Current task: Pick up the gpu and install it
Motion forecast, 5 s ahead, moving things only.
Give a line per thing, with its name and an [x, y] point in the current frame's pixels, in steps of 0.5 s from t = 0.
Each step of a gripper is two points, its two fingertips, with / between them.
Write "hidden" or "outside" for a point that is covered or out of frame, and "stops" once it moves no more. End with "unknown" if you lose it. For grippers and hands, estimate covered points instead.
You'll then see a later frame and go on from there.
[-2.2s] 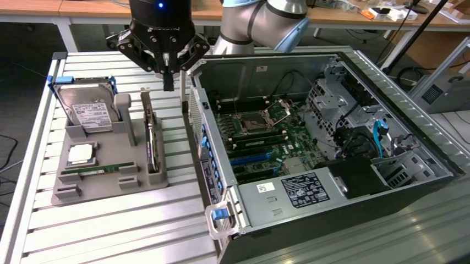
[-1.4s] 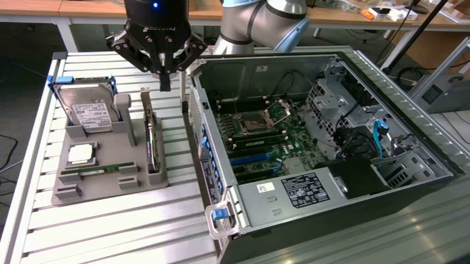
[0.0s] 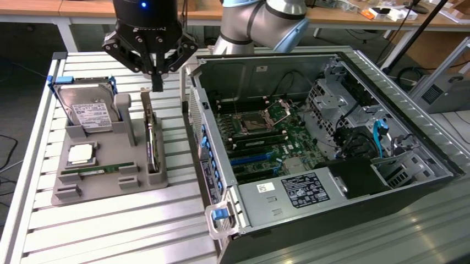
gripper: [158, 87]/[158, 87] [156, 88]/[156, 88] [154, 88]/[153, 88] [151, 88]/[151, 88] [148, 88]/[148, 88] [145, 88]/[144, 88] [143, 89]/[142, 89] [143, 89]/[142, 89] [143, 90]/[142, 90] [143, 94]/[143, 94] [143, 95]/[143, 95]

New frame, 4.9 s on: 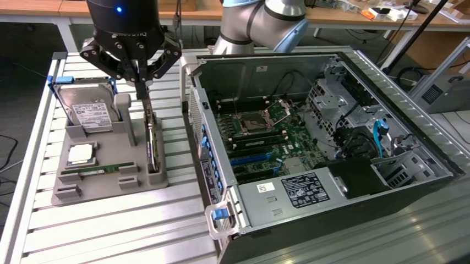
gripper: [143, 95]/[143, 95] [143, 95]/[143, 95] [143, 95]/[143, 95] [146, 95]/[140, 96] [155, 94]/[131, 96] [157, 95]/[128, 96] [158, 97]/[129, 98] [158, 98]/[129, 100] [158, 100]/[129, 101] stops

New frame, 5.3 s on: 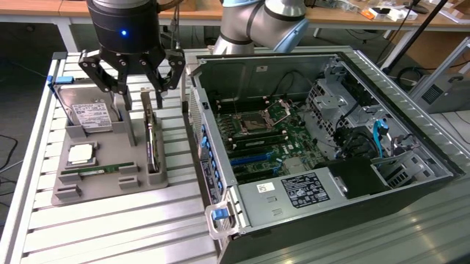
gripper: [158, 104]/[131, 106] [159, 105]/[131, 107] [159, 107]/[131, 108] [159, 108]/[132, 110] [159, 109]/[132, 111] [159, 111]/[133, 112] [159, 112]/[133, 114] [160, 114]/[134, 116] stops

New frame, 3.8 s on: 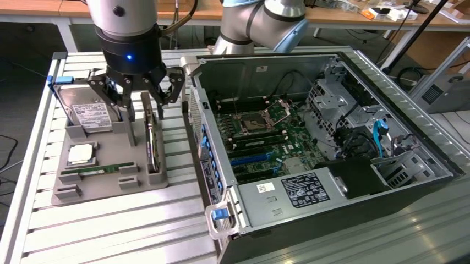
gripper: [160, 115]/[134, 117] [160, 116]/[134, 118] [160, 117]/[134, 119] [160, 118]/[135, 120] [160, 119]/[135, 120] [160, 119]/[135, 121] [160, 120]/[135, 122] [160, 121]/[135, 123] stops

